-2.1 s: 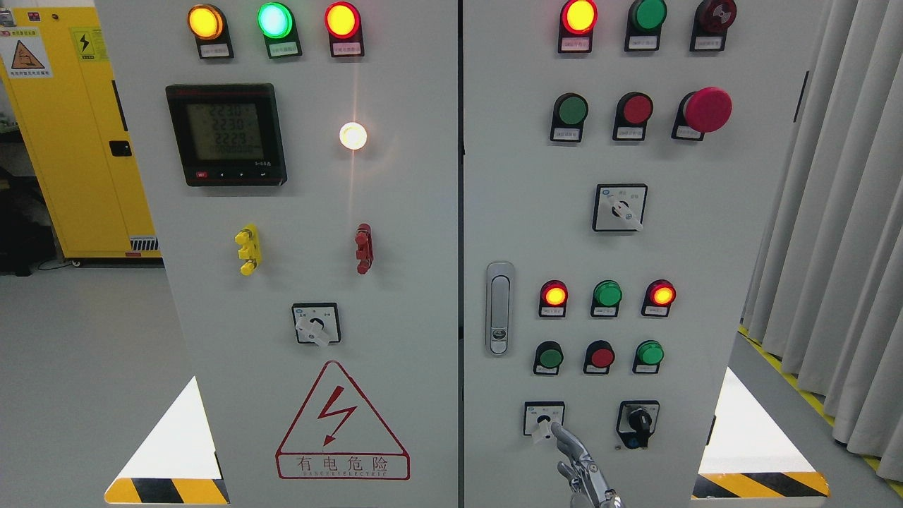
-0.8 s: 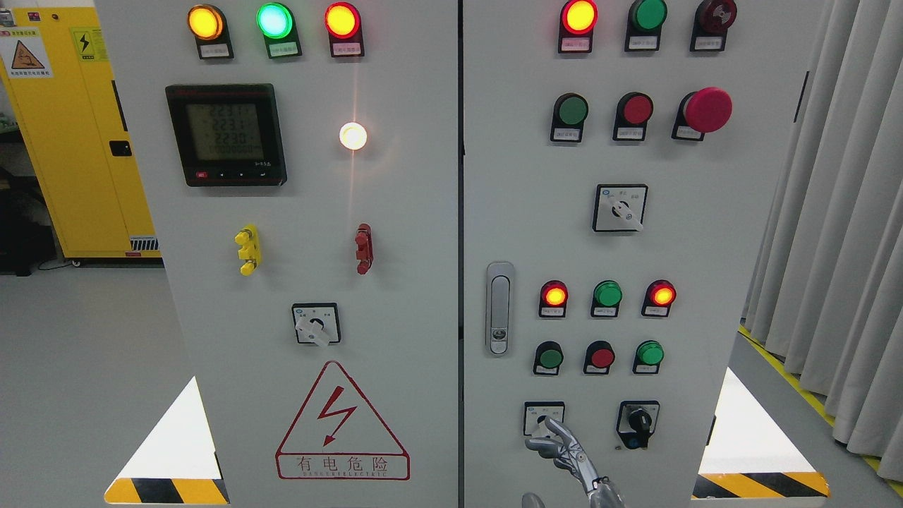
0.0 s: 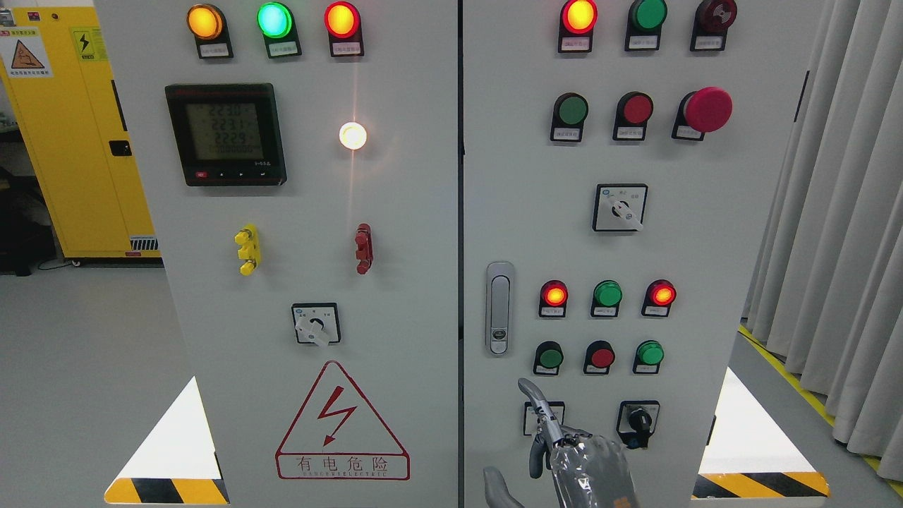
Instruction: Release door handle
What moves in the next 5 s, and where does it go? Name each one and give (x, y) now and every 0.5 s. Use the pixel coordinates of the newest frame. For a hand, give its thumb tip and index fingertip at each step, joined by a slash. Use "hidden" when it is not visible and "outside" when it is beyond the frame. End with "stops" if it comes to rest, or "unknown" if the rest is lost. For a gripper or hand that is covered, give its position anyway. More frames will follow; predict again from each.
robot hand: (490, 470)/(521, 382) (485, 452)/(510, 366) (483, 433)/(505, 351) (477, 420)/(498, 340) (473, 410)/(496, 333) (474, 406)/(496, 330) (473, 407)/(497, 331) (473, 410)/(497, 332) stops

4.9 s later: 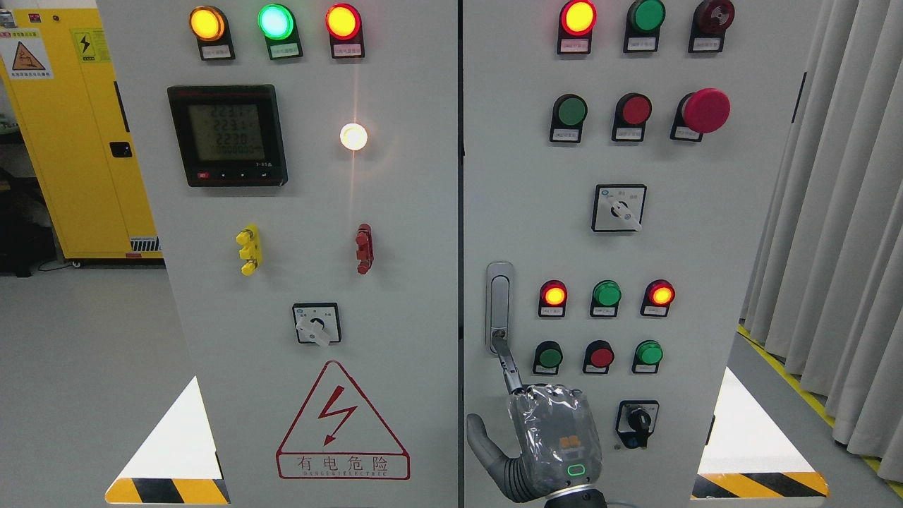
robot hand: (473, 416)/(497, 336) (473, 419)/(497, 339) (474, 423)/(495, 346) (474, 423)/(497, 345) (476, 419)/(498, 346) (480, 412)/(498, 358) (479, 403)/(506, 385) (478, 388)/(513, 395) (476, 361)/(519, 376) (477, 344)/(522, 363) (478, 335)/(522, 353)

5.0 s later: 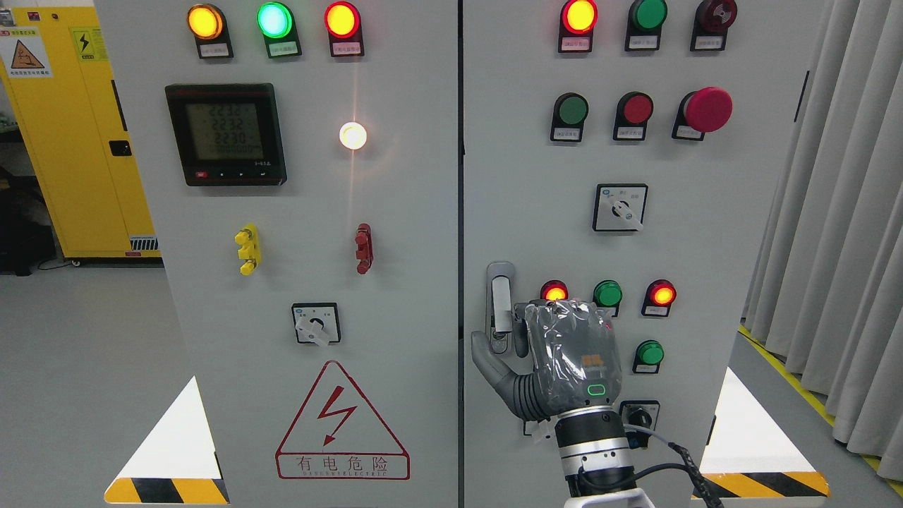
robot hand: (478, 334)/(522, 353) (481, 332)/(522, 351) (483, 330)/(522, 350) (484, 328)/(523, 349) (487, 325)/(525, 349) (492, 322)/(528, 349) (496, 320)/(532, 348) (500, 319)/(537, 347) (505, 318)/(540, 346) (510, 316)/(544, 345) (513, 314)/(547, 343)

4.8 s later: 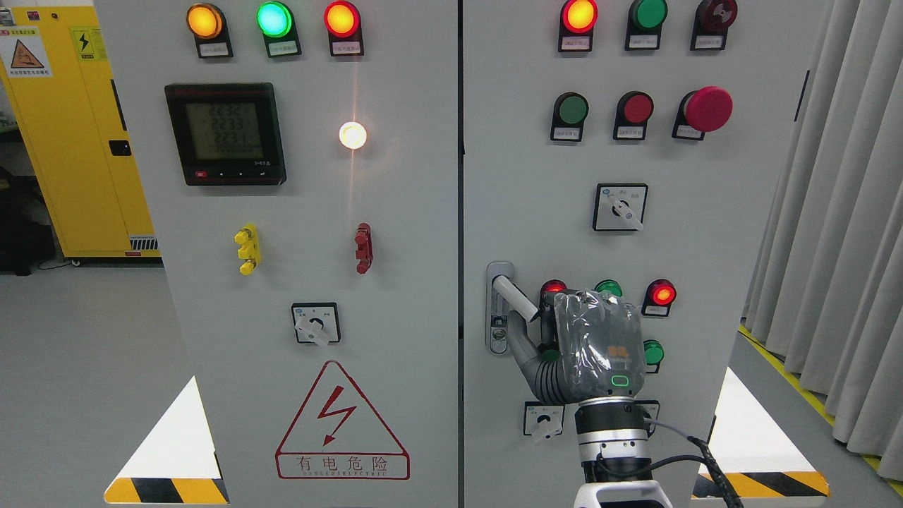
robot hand: (512, 315)/(546, 344) (514, 313)/(547, 341) (516, 312)/(550, 339) (517, 310)/(552, 336) (518, 307)/(553, 334) (518, 305)/(555, 332) stops

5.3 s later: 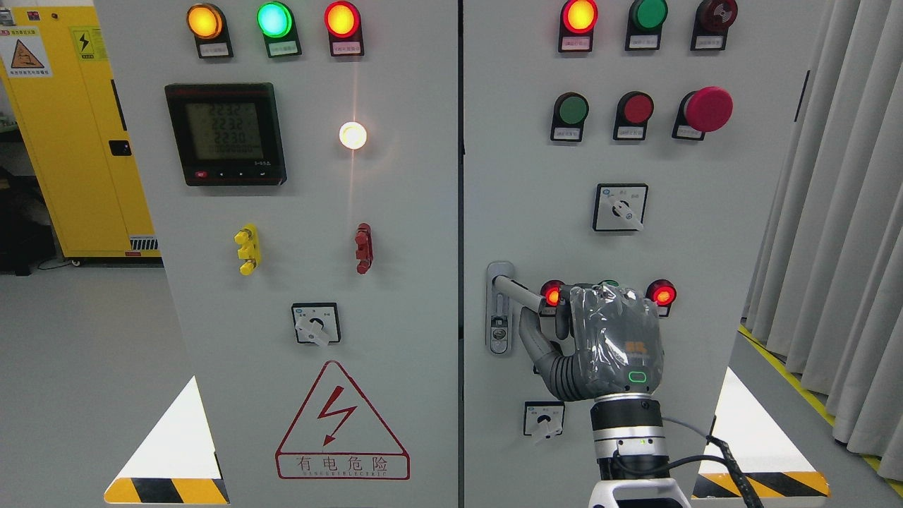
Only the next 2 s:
robot hand: (526, 310)/(562, 336) (529, 310)/(564, 336) (535, 321)/(569, 348) (545, 336)/(575, 362) (573, 368)/(587, 371)

